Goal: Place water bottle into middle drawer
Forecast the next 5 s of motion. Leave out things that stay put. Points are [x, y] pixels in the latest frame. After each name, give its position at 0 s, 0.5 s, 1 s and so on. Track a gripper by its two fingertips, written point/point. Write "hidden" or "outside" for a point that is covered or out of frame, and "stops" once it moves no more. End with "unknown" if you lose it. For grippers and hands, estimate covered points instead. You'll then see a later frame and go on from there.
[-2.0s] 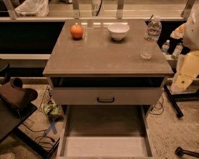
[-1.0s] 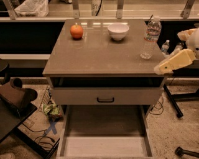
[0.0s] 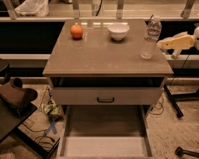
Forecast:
clear plastic water bottle: [151, 39] [151, 39] [151, 39] [151, 39] [147, 39] [143, 39] [142, 39] [144, 34] [150, 33] [158, 39] [162, 60]
robot gripper: [158, 44]/[196, 30] [156, 43]/[195, 29] [147, 46]/[187, 30] [139, 48]/[174, 34] [135, 45]/[159, 36] [135, 41]/[149, 36] [135, 41]/[147, 36] [137, 36]/[149, 31] [142, 36]/[155, 30] [149, 44]/[163, 37] [153, 66]/[168, 57]

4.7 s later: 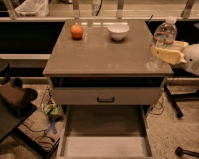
clear plastic water bottle: [161, 45] [160, 61] [156, 65] [144, 79] [129, 96] [118, 109] [115, 116] [107, 123] [99, 132] [96, 135] [94, 138]
robot gripper: [151, 49]/[166, 43] [151, 67]/[167, 58] [148, 71]/[163, 62] [136, 85]/[150, 74] [123, 103]/[134, 90] [114, 116]/[123, 102] [111, 123]/[119, 109] [103, 129]/[110, 115] [97, 138]/[101, 124] [94, 141]/[98, 127] [93, 143]/[96, 130]

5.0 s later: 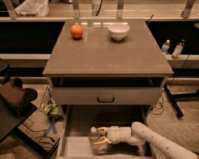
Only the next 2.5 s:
clear plastic water bottle: [94, 138] [94, 138] [94, 138] [94, 138] [101, 122] [108, 106]
robot gripper: [93, 143]/[96, 130] [92, 144]/[96, 130] [92, 144]/[96, 130] [92, 144]/[96, 130] [94, 150]/[96, 126] [96, 156]/[97, 122]

